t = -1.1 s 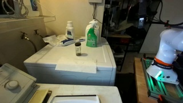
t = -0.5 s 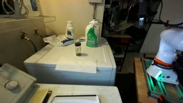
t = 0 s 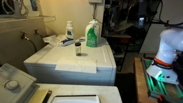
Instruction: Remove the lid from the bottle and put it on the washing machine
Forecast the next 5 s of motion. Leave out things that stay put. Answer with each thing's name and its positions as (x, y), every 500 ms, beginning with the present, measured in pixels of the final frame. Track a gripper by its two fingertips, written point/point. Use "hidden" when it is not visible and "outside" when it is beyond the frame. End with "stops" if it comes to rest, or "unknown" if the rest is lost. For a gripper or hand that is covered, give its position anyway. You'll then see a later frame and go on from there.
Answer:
black round lid: (78, 44) (78, 44) (78, 44) (78, 44) (78, 44) (78, 44) (78, 44) (78, 44) (80, 41) (82, 39) (93, 43)
gripper: (139, 28)/(140, 27) (136, 28)/(136, 27) (107, 24)/(103, 28) (97, 29)/(91, 33) (89, 35)/(81, 38) (83, 39)/(74, 44) (82, 41)/(74, 46) (80, 43)/(74, 46) (79, 41)/(75, 44) (84, 39)/(79, 41) (96, 42)/(90, 44)

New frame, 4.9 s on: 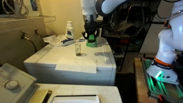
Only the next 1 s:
black round lid: (91, 41) (99, 54) (101, 57)
gripper: (94, 41)/(89, 42) (103, 56)/(97, 56) (105, 44)/(95, 42)

